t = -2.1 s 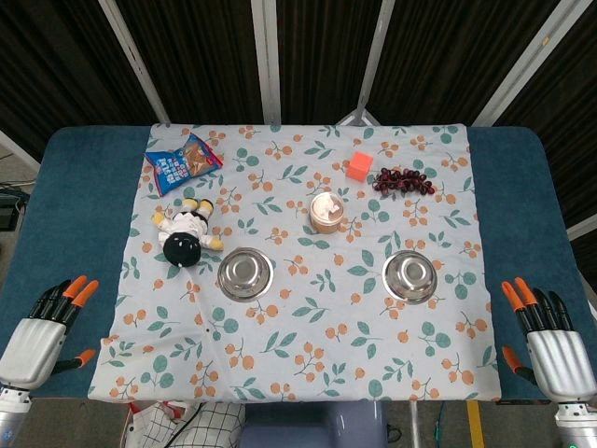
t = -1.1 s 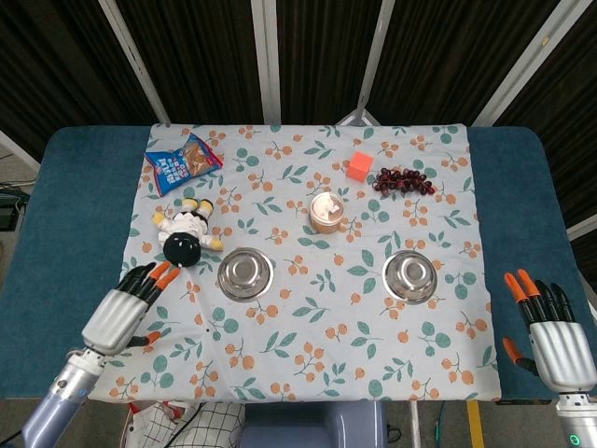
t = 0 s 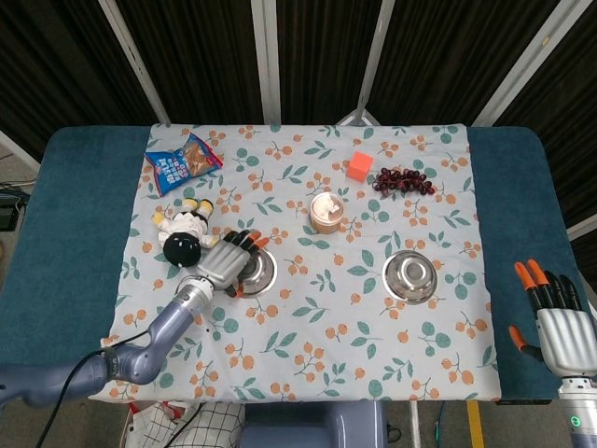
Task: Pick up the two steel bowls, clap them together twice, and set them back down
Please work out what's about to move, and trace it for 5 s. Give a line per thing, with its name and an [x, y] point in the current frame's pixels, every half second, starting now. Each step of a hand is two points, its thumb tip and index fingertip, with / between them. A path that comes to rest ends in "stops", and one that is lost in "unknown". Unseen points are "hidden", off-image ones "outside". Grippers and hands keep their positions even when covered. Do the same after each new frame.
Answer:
steel bowl: [250, 272] [252, 269] [251, 255] [228, 227] [214, 217] [215, 216] [219, 216] [221, 216] [228, 216] [246, 214] [272, 217]
steel bowl: [409, 277] [409, 277] [409, 277] [409, 277] [409, 277] [412, 276] [412, 276] [412, 272] [412, 253] [415, 221] [398, 206]
left robot hand: [241, 292]/[268, 240] [243, 292]/[268, 245] [242, 280]/[268, 229] [221, 256]/[244, 197] [208, 246]/[229, 188] [210, 244]/[232, 187] [213, 244]/[235, 188] [215, 244]/[237, 189] [222, 243]/[243, 188] [239, 243]/[259, 187] [263, 247]/[285, 192]
right robot hand: [511, 327]/[517, 263] [512, 325]/[518, 261] [495, 315]/[497, 254] [436, 303]/[423, 246] [409, 299]/[392, 245] [414, 298]/[395, 245] [419, 298]/[400, 246] [418, 294]/[403, 243] [417, 277]/[410, 223] [413, 243]/[417, 191] [395, 225]/[404, 182]

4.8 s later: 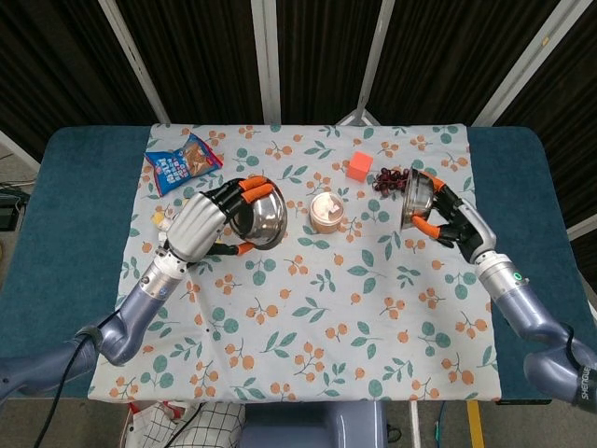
steel bowl: [259, 214] [291, 221] [306, 228] [316, 234] [321, 236] [308, 231] [320, 231] [329, 236] [315, 235] [288, 240] [258, 280]
steel bowl: [418, 199] [368, 217] [346, 233] [342, 235] [349, 231] [376, 212] [360, 231] [355, 237] [381, 221] [411, 203] [436, 246]
left robot hand: [253, 245]/[271, 188] [278, 250]/[304, 200] [291, 257]/[319, 207] [303, 263]/[331, 215] [306, 266]/[336, 217] [293, 259]/[321, 212] [302, 258]/[334, 214] [314, 263]/[345, 218] [300, 263]/[331, 216] [278, 269]/[308, 215] [248, 303]/[279, 255]
right robot hand: [413, 218]/[421, 173] [368, 234]/[379, 196] [347, 251]/[354, 212] [342, 257]/[351, 216] [352, 251]/[359, 212] [379, 231]/[392, 195] [364, 249]/[373, 211] [356, 256]/[365, 215] [382, 241]/[382, 193] [412, 227]/[414, 167] [444, 270]/[432, 217]

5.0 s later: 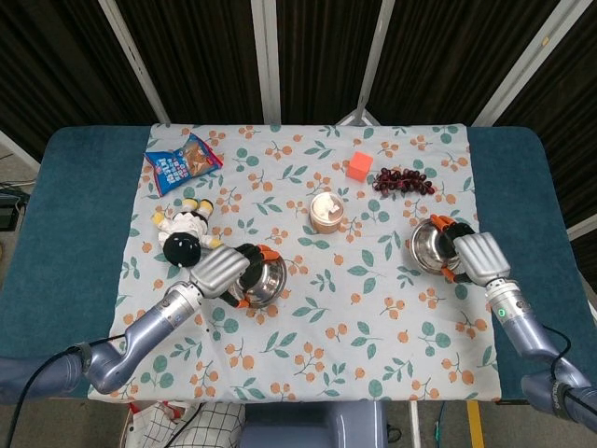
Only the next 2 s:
steel bowl: [436, 246] [424, 273] [413, 278] stops
left robot hand: [248, 303]/[279, 255] [243, 311]/[274, 265] [242, 309]/[276, 258] [248, 301]/[283, 247] [181, 305]/[205, 245]
right robot hand: [444, 270]/[432, 217] [435, 297]/[417, 245] [426, 304]/[407, 253] [416, 305]/[398, 251] [459, 290]/[451, 231]

